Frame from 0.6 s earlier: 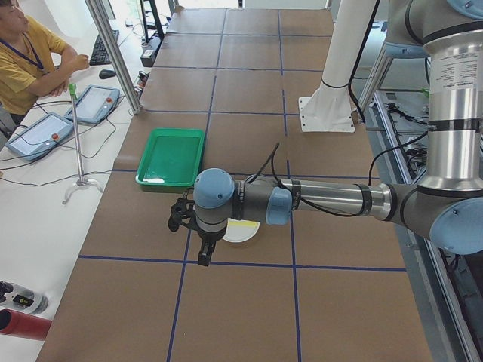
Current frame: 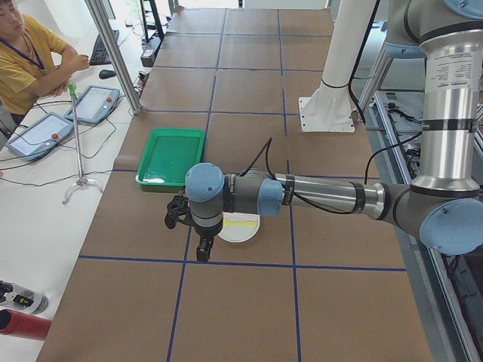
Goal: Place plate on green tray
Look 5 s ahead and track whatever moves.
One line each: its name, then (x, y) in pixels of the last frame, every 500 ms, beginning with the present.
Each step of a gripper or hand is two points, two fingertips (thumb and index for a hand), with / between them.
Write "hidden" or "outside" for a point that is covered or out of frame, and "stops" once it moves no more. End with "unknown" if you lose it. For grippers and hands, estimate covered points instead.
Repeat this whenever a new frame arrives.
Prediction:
white plate with yellow utensil: (239, 225) (239, 225) (239, 225) (238, 225) (237, 225) (235, 225) (239, 204) (241, 181) (220, 135) (204, 136) (189, 141)
robot's left gripper: (206, 257)/(214, 230) (203, 256)/(213, 231) (215, 247)/(222, 225) (224, 251)/(229, 229) (228, 251)/(232, 231) (231, 249)/(234, 233) (233, 240)/(234, 237) (233, 201)/(233, 200) (215, 156)/(215, 155) (192, 134)/(192, 133) (179, 145)/(179, 144)

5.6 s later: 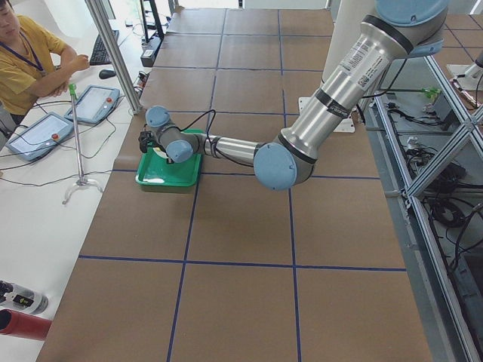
white plate with yellow utensil: (172, 146) (172, 152) (171, 156) stops
hand on the right: (83, 55)/(88, 60) (83, 55)/(88, 60) (83, 55)/(88, 59) (83, 54)/(88, 59) (83, 54)/(88, 58) (81, 53)/(87, 57) (80, 52)/(85, 56) (78, 52)/(84, 55) (72, 58)/(77, 63) (65, 65)/(70, 70) (58, 71)/(63, 78)
robot's left gripper: (173, 160)/(173, 159) (172, 168)/(172, 168) (170, 172)/(171, 163) (170, 184)/(174, 165) (174, 213)/(183, 192) (182, 231)/(193, 207) (195, 240)/(204, 213) (215, 257)/(222, 228) (204, 252)/(214, 224) stops

